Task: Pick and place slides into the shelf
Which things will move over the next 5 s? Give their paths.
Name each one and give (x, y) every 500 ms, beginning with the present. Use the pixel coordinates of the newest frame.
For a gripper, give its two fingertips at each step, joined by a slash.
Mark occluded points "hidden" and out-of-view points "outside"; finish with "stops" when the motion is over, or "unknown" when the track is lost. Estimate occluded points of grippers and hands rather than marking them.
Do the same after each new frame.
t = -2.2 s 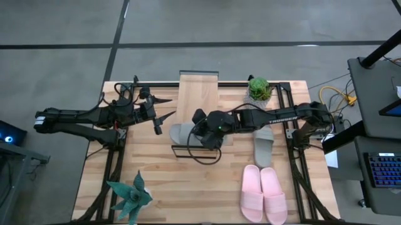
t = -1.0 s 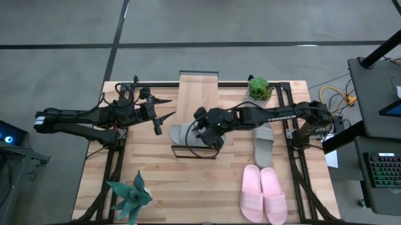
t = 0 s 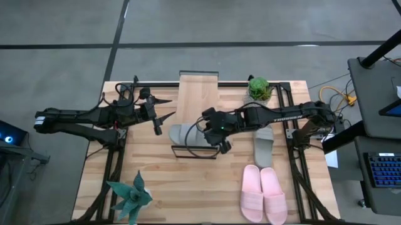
robot's right gripper: (204, 137)/(202, 133) (202, 142)/(202, 141) (203, 143)/(203, 143) (201, 140)/(201, 140) (215, 138)/(215, 138) (242, 141)/(242, 141) (250, 149)/(250, 149) (254, 148)/(254, 148) (255, 150)/(257, 143) (259, 147)/(260, 140) (261, 140)/(263, 134)

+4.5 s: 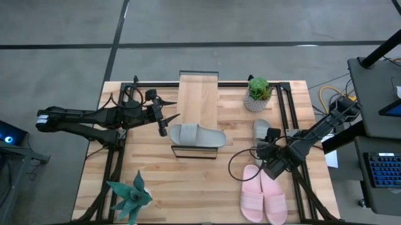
gray slide sandal: (263, 143) (263, 143) (263, 143) (259, 143) (254, 144) (250, 144) (247, 143) (245, 139) (242, 143) (236, 136) (229, 126)
robot's right gripper: (259, 147)/(260, 140) (261, 140)/(263, 134) (261, 137)/(263, 133) (260, 137)/(260, 137) (253, 137)/(253, 137) (249, 134)/(249, 134) (248, 134)/(248, 134) (247, 130)/(247, 130) (241, 135)/(241, 135) (235, 135)/(235, 135) (226, 123)/(226, 123)

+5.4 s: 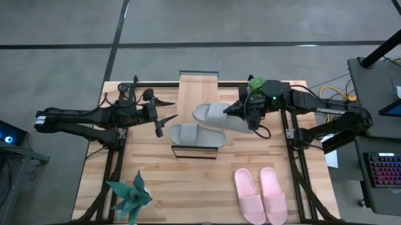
gray slide sandal: (224, 117) (217, 114) (211, 110) (204, 106) (204, 110) (203, 112) (202, 113) stops
robot's left gripper: (175, 104)/(177, 114) (171, 105)/(174, 115) (167, 105)/(169, 115) stops
robot's right gripper: (224, 113)/(224, 113) (210, 99)/(210, 99) (201, 99)/(201, 99) (200, 101)/(200, 101) (200, 107)/(200, 107) (199, 108)/(199, 108) (199, 109)/(198, 107) (202, 111)/(197, 106) (199, 116)/(196, 113) (196, 112)/(194, 110) (196, 111)/(196, 111)

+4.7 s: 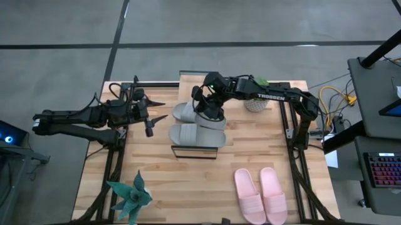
robot's left gripper: (165, 104)/(168, 114) (166, 105)/(168, 115) (166, 105)/(168, 115) (166, 105)/(168, 115) (166, 105)/(168, 115) (166, 105)/(168, 115) (166, 105)/(168, 115) (166, 104)/(168, 114) (169, 103)/(171, 113) (171, 105)/(174, 115) (173, 107)/(176, 116)
robot's right gripper: (195, 112)/(195, 111) (197, 111)/(197, 111) (196, 112)/(196, 112) (195, 113)/(195, 113) (195, 113)/(193, 112) (197, 114)/(192, 110) (200, 111)/(194, 105) (206, 110)/(200, 103) (219, 115)/(216, 104) (234, 142)/(232, 131) (247, 168)/(245, 157)

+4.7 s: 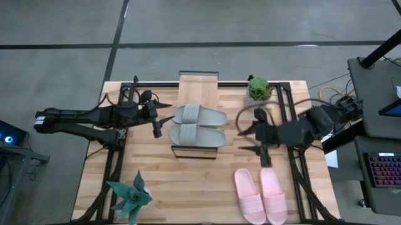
robot's right gripper: (239, 147)/(238, 136) (251, 180)/(249, 169) (255, 199)/(253, 189) (258, 209)/(256, 201) (253, 206)/(252, 199) (249, 220)/(248, 214) (251, 215)/(250, 210) (248, 217)/(247, 212) (247, 212)/(243, 201) (253, 202)/(249, 192) (254, 207)/(251, 199)

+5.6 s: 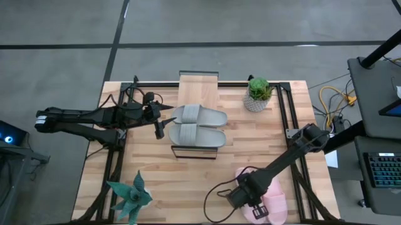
pink slide sandal: (250, 196) (239, 191) (228, 196) (224, 206) (221, 204) (220, 206) (218, 205) (216, 204) (214, 201) (216, 200) (220, 201)
robot's left gripper: (174, 108)/(176, 117) (174, 108)/(176, 117) (182, 140)/(178, 149) (197, 155)/(193, 163) (200, 169)/(192, 178) (212, 173)/(204, 181) (209, 177)/(200, 185) (211, 175)/(202, 183) (208, 179)/(199, 186) (206, 181)/(203, 184) (207, 180)/(204, 182)
robot's right gripper: (252, 202)/(252, 202) (244, 200)/(244, 200) (234, 209)/(234, 209) (236, 216)/(235, 216) (229, 212)/(229, 212) (229, 216)/(229, 215) (229, 214)/(229, 214) (228, 212)/(227, 212) (224, 207)/(224, 207) (223, 203)/(223, 203) (224, 197)/(224, 197)

